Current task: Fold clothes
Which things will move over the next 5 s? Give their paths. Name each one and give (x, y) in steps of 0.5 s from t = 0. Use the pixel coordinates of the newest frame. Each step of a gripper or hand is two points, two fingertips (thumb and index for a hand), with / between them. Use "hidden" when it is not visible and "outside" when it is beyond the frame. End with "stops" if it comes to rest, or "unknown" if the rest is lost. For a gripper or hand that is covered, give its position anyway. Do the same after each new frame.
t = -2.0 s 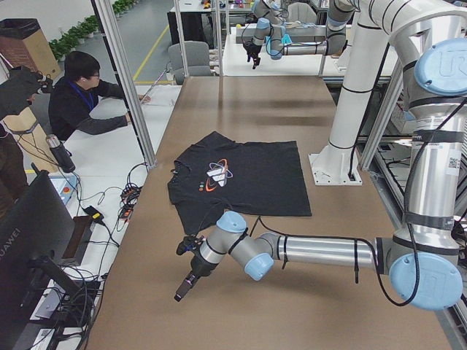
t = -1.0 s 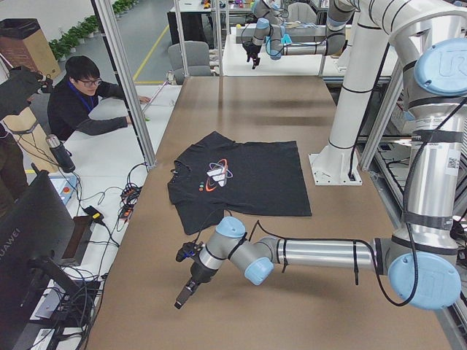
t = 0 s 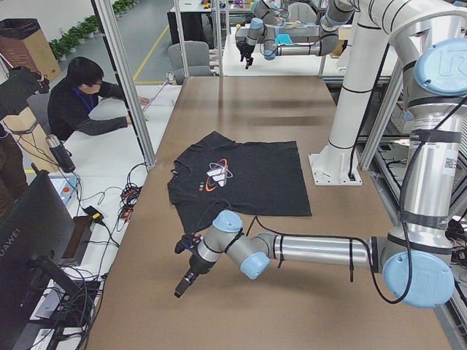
left gripper: (175, 294)/(179, 297) (180, 271)/(183, 274) (184, 247)/(188, 250) (188, 227)/(192, 230) (188, 227)/(192, 230) (187, 226)/(191, 228) (186, 224)/(190, 226) stops
right gripper: (245, 69)/(247, 69) (237, 85)/(240, 86) (229, 102)/(232, 103) (222, 118)/(225, 119) (218, 126)/(221, 127) (217, 130)/(220, 130) (216, 133)/(219, 134) (215, 133)/(218, 133) (214, 132)/(216, 132) (210, 140)/(212, 141) (208, 142)/(211, 143)
hand on the left: (132, 115)/(136, 120) (132, 115)/(136, 120) (132, 115)/(136, 120) (132, 115)/(136, 120) (132, 115)/(136, 120) (129, 110)/(132, 115) (126, 105)/(129, 111) stops

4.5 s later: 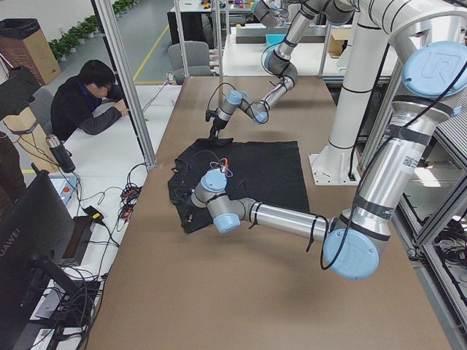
left gripper: (182, 225)/(185, 227) (183, 224)/(186, 226) (185, 222)/(188, 225) (187, 221)/(190, 223) (184, 228)/(188, 231) (184, 232)/(188, 235) (185, 232)/(189, 234) (188, 226)/(191, 229) (194, 196)/(197, 198) (197, 171)/(200, 173) (189, 174)/(193, 176)

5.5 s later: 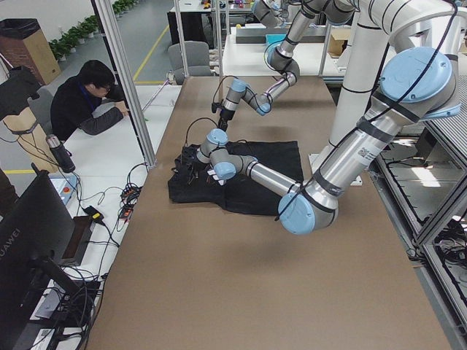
left gripper: (188, 182)/(191, 184) (214, 195)/(218, 196) (241, 207)/(245, 209) (265, 215)/(269, 217) (282, 217)/(286, 219) (288, 217)/(292, 219) (292, 217)/(296, 219) (292, 217)/(296, 219) (292, 217)/(297, 220) (296, 218)/(300, 220) (300, 218)/(304, 220)
right gripper: (218, 135)/(221, 136) (235, 131)/(238, 131) (253, 127)/(256, 127) (268, 125)/(271, 126) (280, 128)/(283, 129) (291, 136)/(294, 137) (299, 141)/(301, 142) (296, 141)/(298, 142) (294, 141)/(296, 142) stops

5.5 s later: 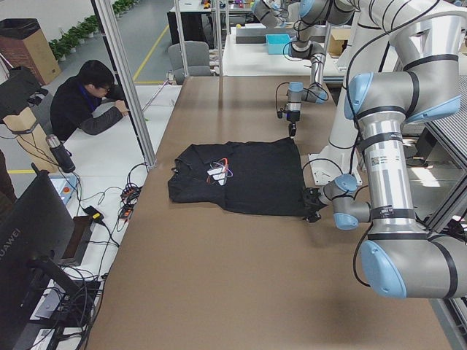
black printed T-shirt: (241, 176) (241, 176) (247, 173) (257, 168) (266, 162) (263, 164) (255, 165) (247, 165) (240, 165) (237, 165) (235, 166)
left gripper: (304, 218)/(307, 220) (307, 213)/(310, 216) (308, 202)/(311, 204) (308, 184)/(310, 186) (307, 167)/(310, 169) (299, 162)/(301, 164) (271, 167)/(274, 169) (239, 174)/(242, 176) (211, 181)/(213, 182) (208, 186)/(210, 188) (205, 186)/(209, 187)
right gripper: (291, 138)/(293, 138) (291, 137)/(293, 137) (295, 130)/(297, 130) (304, 117)/(306, 117) (312, 104)/(314, 104) (292, 105)/(295, 105) (268, 110)/(271, 110) (247, 114)/(249, 114) (228, 117)/(230, 118) (224, 117)/(226, 118) (220, 118)/(223, 118)

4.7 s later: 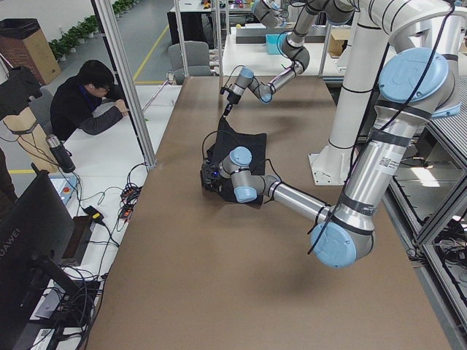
black printed T-shirt: (236, 165) (235, 167) (233, 168) (233, 168) (233, 168) (234, 168) (234, 168) (234, 168) (240, 170) (246, 171) (248, 171)
left gripper: (207, 188)/(209, 190) (205, 185)/(209, 187) (204, 182)/(208, 184) (203, 181)/(208, 183) (203, 180)/(207, 182) (203, 180)/(207, 182) (203, 180)/(208, 182) (204, 180)/(208, 182) (204, 180)/(208, 182) (207, 182)/(212, 184) (216, 186)/(220, 189)
right gripper: (223, 117)/(225, 117) (219, 118)/(222, 119) (217, 120)/(220, 121) (233, 126)/(236, 126) (249, 131)/(252, 132) (254, 132)/(257, 132) (258, 132)/(261, 132) (262, 133)/(264, 133) (278, 135)/(280, 135) (285, 136)/(287, 136) (274, 134)/(277, 134)

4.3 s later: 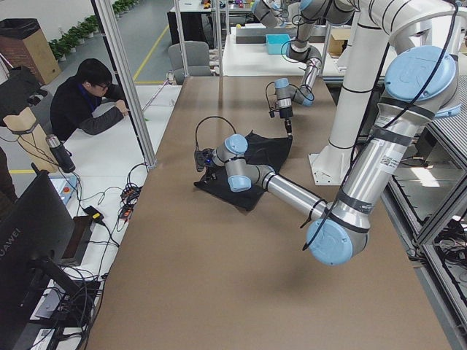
black printed T-shirt: (244, 171) (247, 171) (250, 171) (250, 171) (250, 171) (249, 170) (245, 168) (241, 167) (234, 168) (223, 170) (223, 171)
left gripper: (204, 180)/(208, 182) (212, 185)/(217, 187) (221, 189)/(226, 191) (232, 197)/(237, 199) (244, 205)/(248, 207) (242, 205)/(246, 208) (225, 197)/(228, 199) (208, 189)/(211, 191) (193, 180)/(196, 182) (178, 170)/(181, 172) (172, 175)/(176, 177)
right gripper: (289, 137)/(291, 137) (278, 135)/(281, 135) (268, 132)/(271, 133) (263, 131)/(266, 132) (260, 131)/(262, 132) (257, 130)/(260, 131) (257, 130)/(260, 131) (256, 130)/(259, 131) (254, 130)/(257, 131) (250, 130)/(253, 131) (238, 134)/(241, 135)

